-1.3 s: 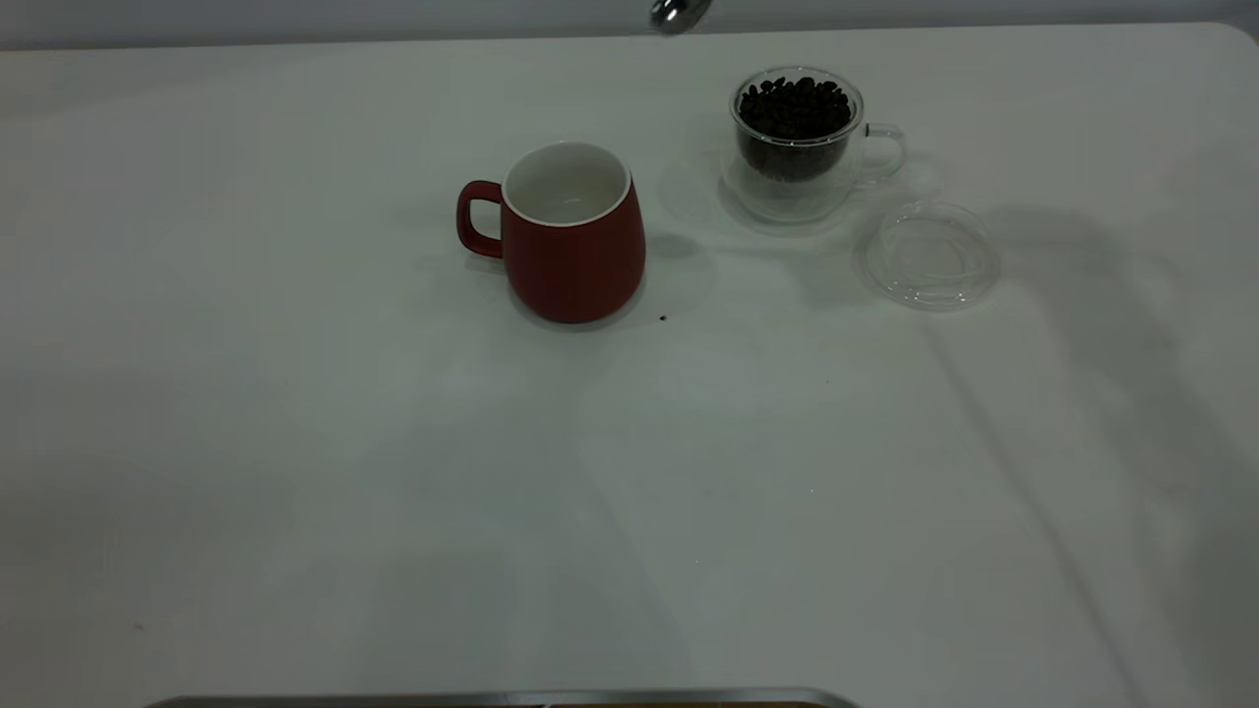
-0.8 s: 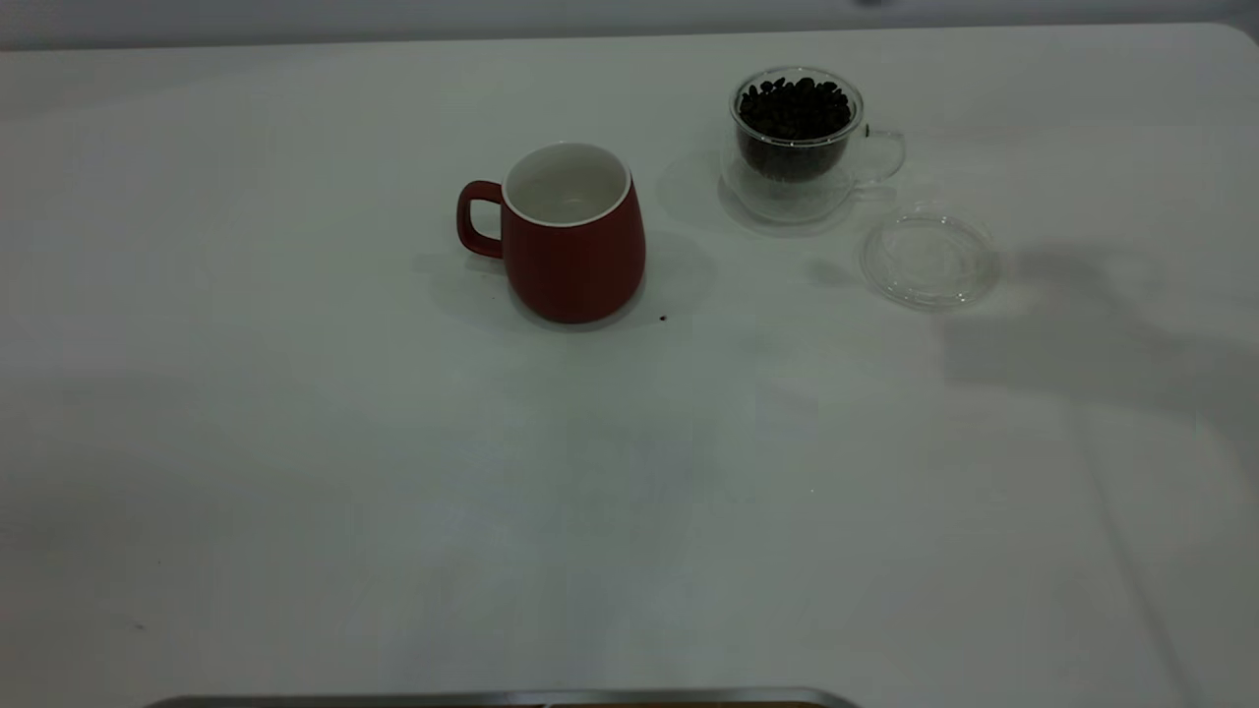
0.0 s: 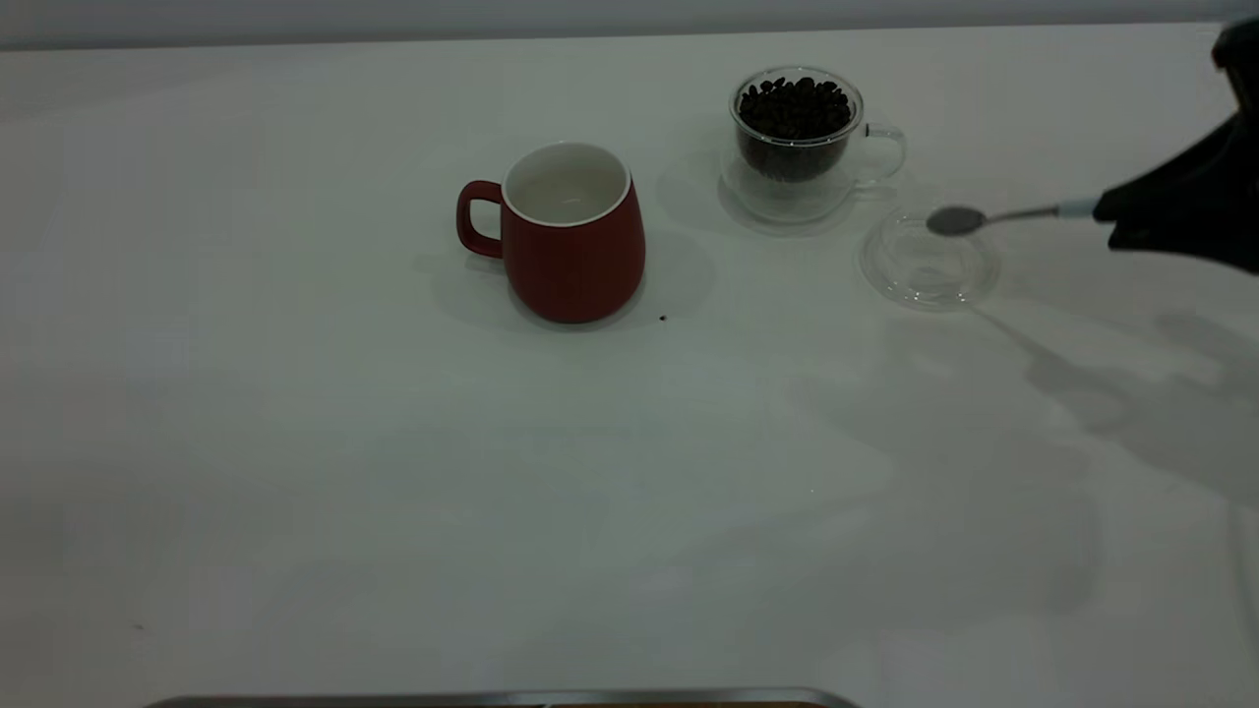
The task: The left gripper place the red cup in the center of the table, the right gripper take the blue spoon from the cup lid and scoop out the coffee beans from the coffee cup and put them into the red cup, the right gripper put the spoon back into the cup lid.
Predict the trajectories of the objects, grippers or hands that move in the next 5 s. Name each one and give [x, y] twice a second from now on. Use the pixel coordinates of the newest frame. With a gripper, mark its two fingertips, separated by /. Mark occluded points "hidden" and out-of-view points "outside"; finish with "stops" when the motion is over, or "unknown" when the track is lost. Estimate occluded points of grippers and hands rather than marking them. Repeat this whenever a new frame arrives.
metal spoon with light blue handle: [1027, 214] [1015, 243] [968, 240] [945, 244] [940, 254] [940, 262] stops
robot's right gripper: [1207, 210]/[1216, 227] [1194, 240]/[1202, 256] [1112, 235]/[1117, 251] [1102, 247]/[1107, 262] [1079, 275]/[1085, 290] [1079, 287]/[1088, 311] [1061, 292]/[1074, 322] [1054, 283]/[1077, 335] [1055, 274]/[1081, 329] [1210, 26]/[1252, 87] outside

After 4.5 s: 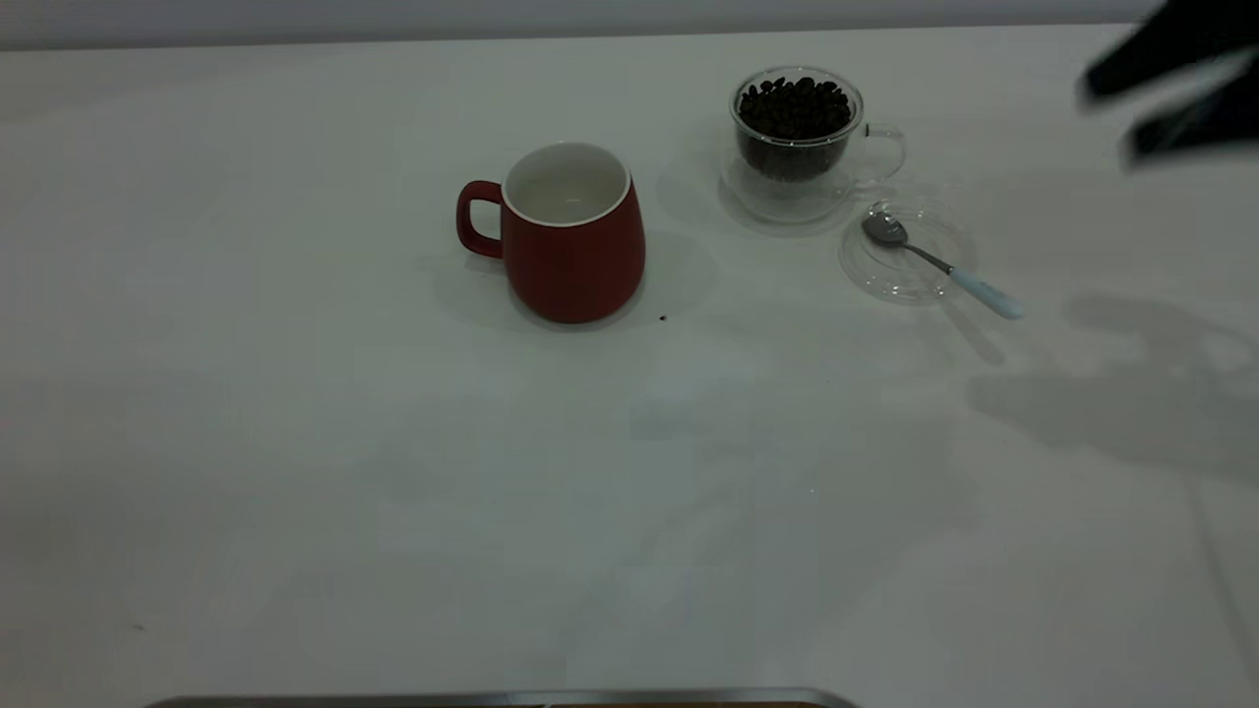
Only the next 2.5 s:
robot's right gripper: [1193, 52]/[1234, 112] outside outside outside outside outside

